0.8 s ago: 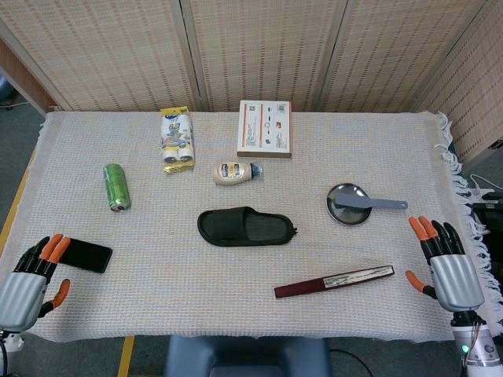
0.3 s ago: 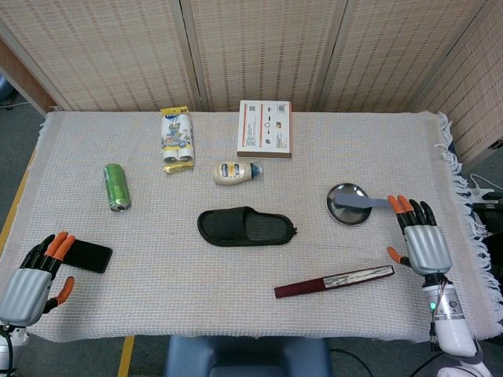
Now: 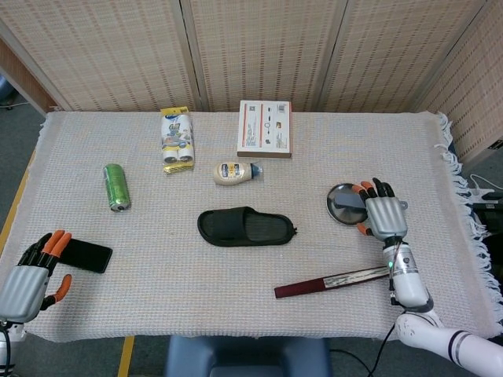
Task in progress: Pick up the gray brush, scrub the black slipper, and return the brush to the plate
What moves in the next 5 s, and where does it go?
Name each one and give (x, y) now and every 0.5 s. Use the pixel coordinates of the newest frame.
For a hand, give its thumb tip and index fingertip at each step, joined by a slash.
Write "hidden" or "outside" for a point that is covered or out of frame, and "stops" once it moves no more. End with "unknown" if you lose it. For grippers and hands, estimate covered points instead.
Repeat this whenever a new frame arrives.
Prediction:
gray brush: (369, 202) (370, 203) (370, 207) (367, 210) (357, 208) (332, 209) (303, 214) (291, 221) (283, 224) (283, 222) (285, 220)
right robot hand: (359, 225)/(354, 187) (352, 219)/(351, 188) (346, 216)/(348, 190) (344, 216)/(345, 194) (337, 216)/(334, 195) (309, 220)/(302, 200) (275, 228)/(266, 210) (262, 235)/(252, 218) (254, 238)/(244, 221) stops

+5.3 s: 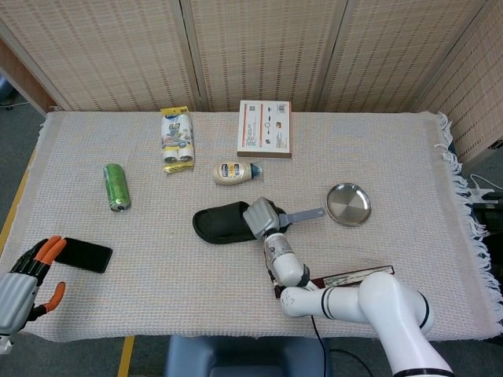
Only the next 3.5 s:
gray brush: (288, 218) (273, 220) (281, 218) (290, 214) (312, 210) (358, 206) (368, 206) (364, 204)
left robot hand: (62, 284)/(64, 240) (63, 284)/(65, 240) (63, 283)/(66, 241) (64, 284)/(67, 242) (67, 284)/(71, 242) (75, 284)/(81, 243) (78, 283)/(84, 242) (79, 283)/(85, 242)
right robot hand: (256, 233)/(248, 216) (244, 234)/(234, 217) (251, 233)/(241, 216) (259, 229)/(249, 212) (280, 223)/(271, 205) (326, 215)/(319, 196) (337, 215)/(330, 192) (334, 214)/(329, 186)

